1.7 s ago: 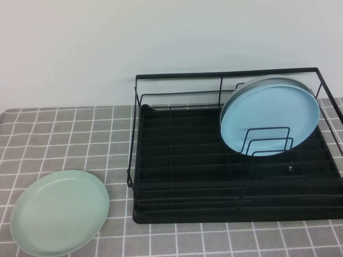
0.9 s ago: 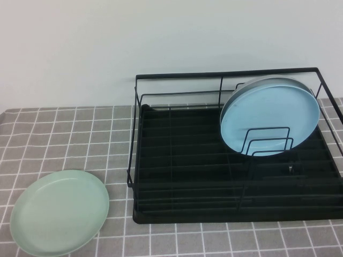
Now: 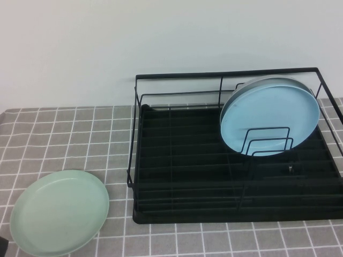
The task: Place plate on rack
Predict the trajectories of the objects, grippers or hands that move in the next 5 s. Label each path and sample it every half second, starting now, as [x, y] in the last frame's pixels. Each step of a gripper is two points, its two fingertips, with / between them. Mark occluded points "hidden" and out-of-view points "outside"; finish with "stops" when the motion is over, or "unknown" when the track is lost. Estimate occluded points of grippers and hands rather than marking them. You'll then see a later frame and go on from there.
light green plate: [59, 213] [59, 213] [59, 213] [59, 213] [59, 213] [59, 213] [59, 213] [59, 213] [59, 213] [61, 188] [63, 147]
left gripper: [8, 241]/[6, 246] outside outside outside [7, 152]/[12, 202] [7, 172]/[5, 186] outside [11, 194]/[8, 205] [24, 201]/[20, 206] [26, 181]/[23, 186] [19, 145]/[18, 149]
right gripper: outside outside outside outside outside [292, 172]/[293, 166] [275, 186]/[275, 178] [274, 192]/[275, 184] [274, 192]/[275, 184] [272, 185]/[274, 176] [269, 171]/[272, 163]

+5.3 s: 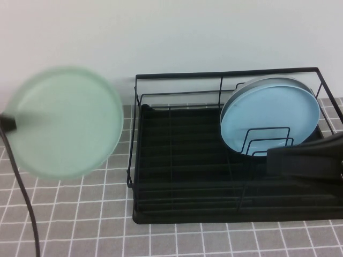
light green plate: [64, 123] [141, 121] [193, 136] [220, 150] [243, 163] [258, 146] [272, 122] [278, 115] [273, 129] [271, 133] [271, 133]
left gripper: [16, 124]/[14, 127] [81, 105]/[80, 109] [126, 110]/[124, 114] [156, 102]/[152, 106] [183, 91]/[177, 94] [172, 105]/[167, 109] [152, 125]/[148, 131] [140, 138]/[137, 145] [140, 138]/[138, 145] [130, 142]/[128, 149] [106, 152]/[104, 160]
right gripper: [267, 163]/[271, 155] [267, 153]/[272, 143] [268, 147]/[274, 139] [275, 147]/[280, 141] [284, 148]/[288, 145] [289, 128]/[292, 122] [293, 102]/[295, 93] [291, 93]/[292, 82] [285, 100]/[287, 86] [286, 95]/[290, 77] outside

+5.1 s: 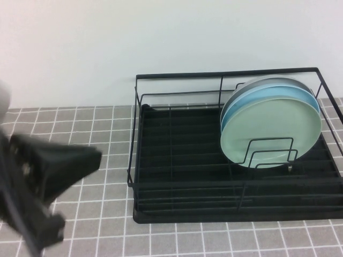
left gripper: [101, 154]/[99, 163] [85, 192]/[88, 202] [85, 202]/[89, 214] [43, 185]/[46, 194] outside outside outside outside outside outside outside

